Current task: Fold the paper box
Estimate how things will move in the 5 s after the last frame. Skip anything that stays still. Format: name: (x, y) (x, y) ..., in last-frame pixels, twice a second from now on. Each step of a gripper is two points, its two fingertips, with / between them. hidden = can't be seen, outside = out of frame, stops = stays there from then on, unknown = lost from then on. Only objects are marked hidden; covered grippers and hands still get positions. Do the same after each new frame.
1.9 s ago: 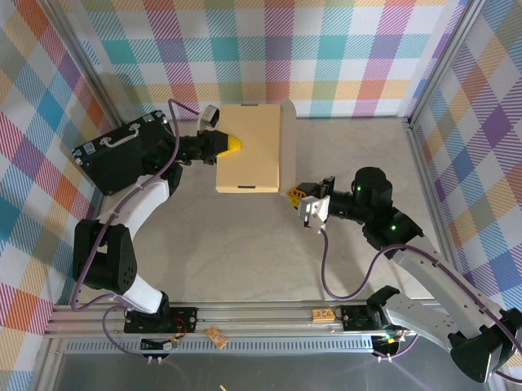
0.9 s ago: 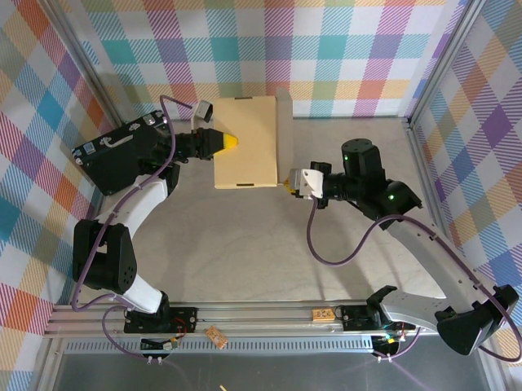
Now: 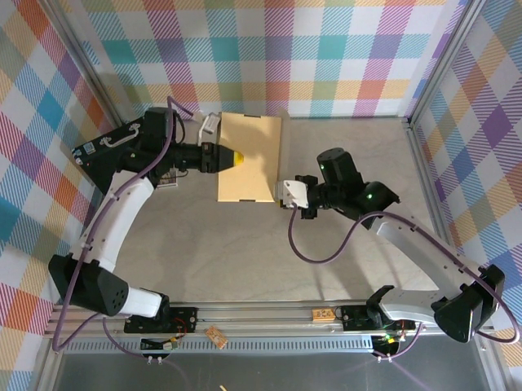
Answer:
brown cardboard box: (252, 158) (255, 182) (257, 185) (260, 200) (263, 216) (264, 216) (265, 217) (264, 217) (262, 217) stops
robot's left gripper: (240, 159)/(243, 160) (243, 182)/(247, 184) (246, 183)/(248, 186) (255, 194)/(258, 197) (257, 210)/(260, 213) (257, 211)/(259, 214) (257, 212)/(259, 215) (256, 212)/(258, 215) (254, 210)/(255, 213) stops
robot's right gripper: (279, 200)/(279, 199) (285, 226)/(286, 214) (305, 193)/(318, 183) (322, 179)/(332, 177) (326, 185)/(337, 183) (313, 203)/(324, 198) (310, 199)/(314, 198) (302, 198)/(304, 196) (302, 201)/(302, 201) (300, 204)/(300, 204) (301, 207)/(302, 207)

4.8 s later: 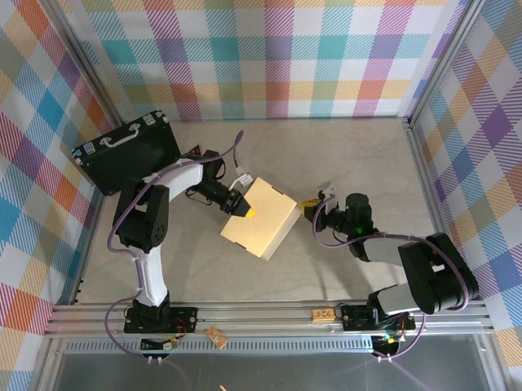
robot's right gripper: (302, 206)/(302, 205) (295, 212)/(304, 204) (301, 191)/(306, 183) (298, 189)/(300, 187) (295, 193)/(295, 193) (295, 201)/(295, 200) (295, 202)/(295, 202) (294, 206)/(295, 206) (294, 208)/(295, 208) (293, 208)/(293, 208) (289, 209)/(292, 205)

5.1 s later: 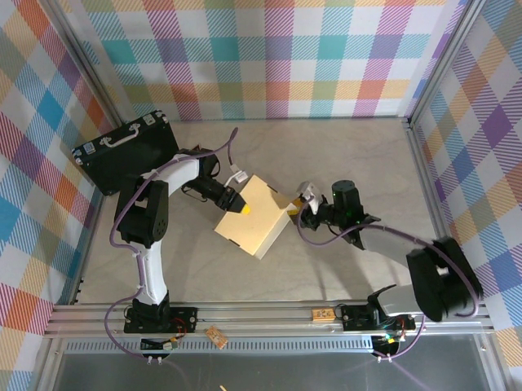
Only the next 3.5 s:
brown cardboard box: (254, 217) (257, 213) (253, 206) (255, 209) (254, 202) (266, 215) stops
robot's left gripper: (246, 210)/(248, 211) (247, 207)/(250, 208) (246, 202)/(250, 204) (254, 202)/(261, 208) (262, 198)/(269, 212) (267, 201)/(290, 223) (149, 201)/(179, 196) (164, 193)/(191, 190)
robot's right gripper: (288, 213)/(293, 204) (307, 222)/(307, 222) (278, 218)/(278, 218) (293, 217)/(293, 217) (355, 197)/(358, 198) (341, 206)/(347, 209) (346, 192)/(371, 194) (342, 190)/(367, 189)

